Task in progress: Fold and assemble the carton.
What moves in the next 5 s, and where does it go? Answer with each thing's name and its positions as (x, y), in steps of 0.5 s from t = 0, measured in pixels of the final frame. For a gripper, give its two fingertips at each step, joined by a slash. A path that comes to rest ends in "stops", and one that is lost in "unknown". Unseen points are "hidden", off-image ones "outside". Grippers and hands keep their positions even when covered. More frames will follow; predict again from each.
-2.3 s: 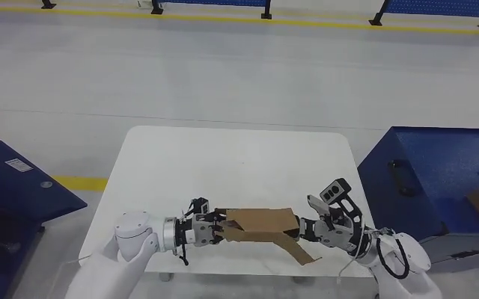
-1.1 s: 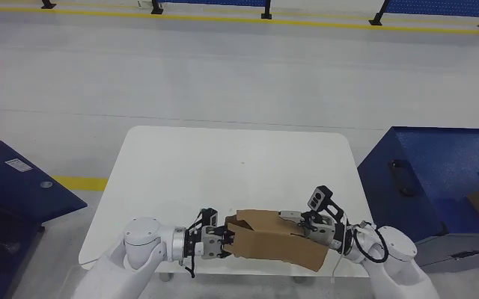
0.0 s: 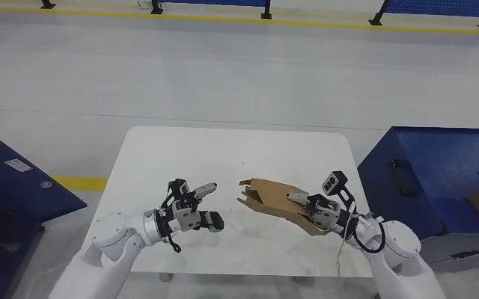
brown cardboard carton: (279, 203) (272, 216) (267, 226) (266, 231) (268, 231) (275, 221) (283, 221) (289, 222) (289, 219) (286, 208) (276, 208)
robot's left gripper: (225, 219)/(214, 181) (213, 203)/(184, 197) (227, 210)/(229, 220) (236, 219)/(242, 230) (244, 227)/(251, 242) (232, 214)/(232, 228) (206, 213)/(216, 213) (228, 226)/(248, 223) (230, 229)/(253, 222) (225, 217)/(239, 210) (217, 210)/(239, 215)
robot's right gripper: (287, 192)/(286, 193) (283, 204)/(283, 204) (272, 225)/(271, 225) (271, 227)/(270, 227) (265, 233)/(265, 233) (278, 217)/(278, 218) (300, 214)/(299, 214) (299, 214)/(299, 214) (301, 213)/(300, 213) (295, 192)/(295, 193) (285, 197)/(285, 197)

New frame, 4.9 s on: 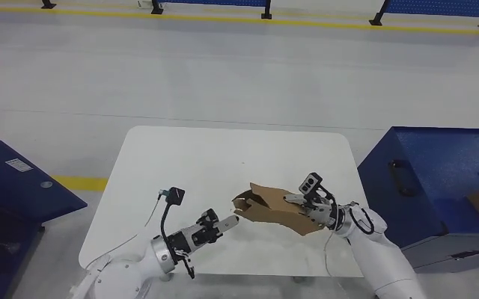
brown cardboard carton: (276, 208) (276, 211) (275, 213) (274, 214) (273, 215) (272, 216) (270, 216) (268, 217) (269, 214) (277, 206) (296, 193)
robot's left gripper: (220, 214)/(238, 217) (223, 214)/(249, 217) (224, 218)/(253, 219) (221, 210)/(246, 209) (223, 213)/(249, 213) (218, 210)/(243, 210) (223, 215)/(250, 215) (229, 219)/(257, 220) (219, 202)/(233, 208) (203, 192)/(206, 199) (196, 192)/(196, 197)
robot's right gripper: (283, 195)/(283, 196) (284, 203)/(284, 204) (281, 204)/(281, 204) (283, 200)/(283, 200) (280, 209)/(280, 209) (284, 201)/(284, 201) (279, 207)/(279, 207) (273, 214)/(273, 214) (275, 207)/(275, 207) (286, 190)/(285, 190) (300, 177)/(300, 177)

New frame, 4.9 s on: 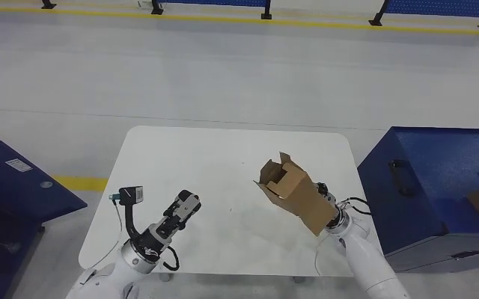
brown cardboard carton: (296, 192) (293, 197) (289, 202) (289, 202) (291, 196) (292, 195) (289, 197) (285, 202) (283, 209) (285, 212) (293, 202)
robot's left gripper: (196, 192)/(196, 197) (197, 189)/(199, 198) (212, 181)/(245, 197) (214, 173)/(250, 182) (211, 171)/(245, 177) (210, 174)/(244, 185) (213, 178)/(251, 194) (213, 189)/(262, 202) (218, 192)/(268, 207) (223, 196)/(273, 214) (205, 170)/(257, 185)
robot's right gripper: (300, 177)/(300, 177) (300, 175)/(300, 175) (290, 186)/(289, 187) (292, 190)/(292, 190) (298, 184)/(298, 184) (298, 184)/(298, 184) (298, 179)/(298, 179) (292, 190)/(291, 190) (289, 195)/(288, 196) (289, 196)/(288, 197) (300, 183)/(300, 184)

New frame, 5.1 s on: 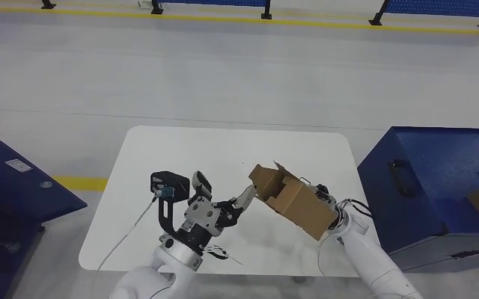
brown cardboard carton: (295, 200) (296, 200) (290, 211) (293, 202) (293, 202) (291, 204) (291, 205) (297, 203) (298, 204) (297, 201) (294, 199)
robot's left gripper: (207, 172)/(257, 187) (209, 179)/(260, 199) (220, 185)/(271, 206) (214, 186)/(265, 201) (217, 180)/(272, 189) (221, 173)/(274, 179) (224, 182)/(276, 189) (209, 177)/(263, 181) (221, 185)/(274, 193) (237, 179)/(288, 187) (225, 185)/(273, 176)
robot's right gripper: (300, 182)/(300, 183) (301, 182)/(300, 183) (294, 191)/(294, 192) (299, 189)/(299, 190) (295, 188)/(294, 188) (293, 196)/(293, 196) (299, 195)/(299, 195) (310, 185)/(309, 186) (308, 189)/(307, 190) (310, 187)/(310, 187) (303, 191)/(303, 191)

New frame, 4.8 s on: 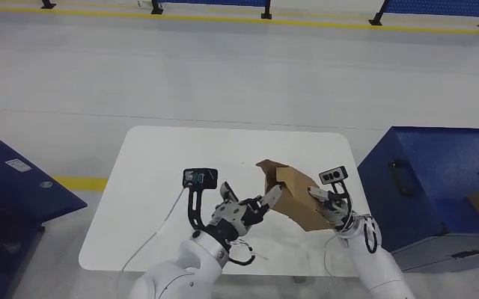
brown cardboard carton: (297, 197) (290, 203) (291, 206) (292, 210) (294, 212) (293, 212) (301, 205) (296, 208) (302, 214) (305, 215) (306, 217)
robot's left gripper: (234, 186)/(283, 187) (241, 183)/(275, 176) (245, 183)/(274, 179) (253, 189)/(279, 186) (261, 190)/(282, 188) (265, 192)/(283, 191) (232, 180)/(269, 173) (206, 172)/(254, 165) (222, 186)/(272, 186) (229, 193)/(281, 197) (231, 195)/(283, 200)
robot's right gripper: (309, 187)/(308, 187) (300, 195)/(299, 195) (301, 198)/(301, 198) (303, 201)/(302, 201) (304, 205)/(304, 205) (303, 205)/(303, 205) (314, 187)/(313, 187) (300, 189)/(299, 189) (302, 193)/(301, 193) stops

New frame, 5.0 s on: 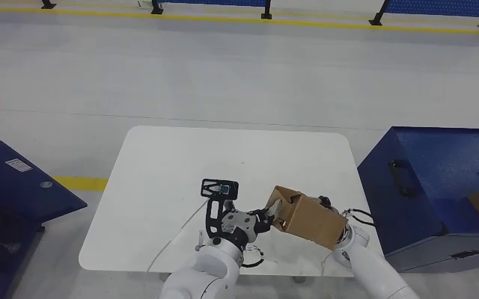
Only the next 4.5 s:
brown cardboard carton: (306, 217) (305, 214) (301, 210) (288, 208) (286, 207) (288, 208) (287, 208) (275, 199) (264, 197) (265, 194)
robot's left gripper: (231, 195)/(283, 200) (223, 186)/(277, 189) (216, 182)/(271, 185) (198, 165)/(248, 185) (205, 178)/(249, 194) (211, 182)/(254, 196) (215, 180)/(258, 195) (211, 177)/(255, 192) stops
robot's right gripper: (303, 195)/(303, 195) (304, 193)/(304, 193) (301, 187)/(301, 188) (290, 186)/(290, 187) (288, 186)/(288, 186) (288, 186)/(288, 186) (288, 186)/(288, 186) (265, 171)/(265, 172) (259, 180)/(259, 180) (263, 180)/(263, 181)

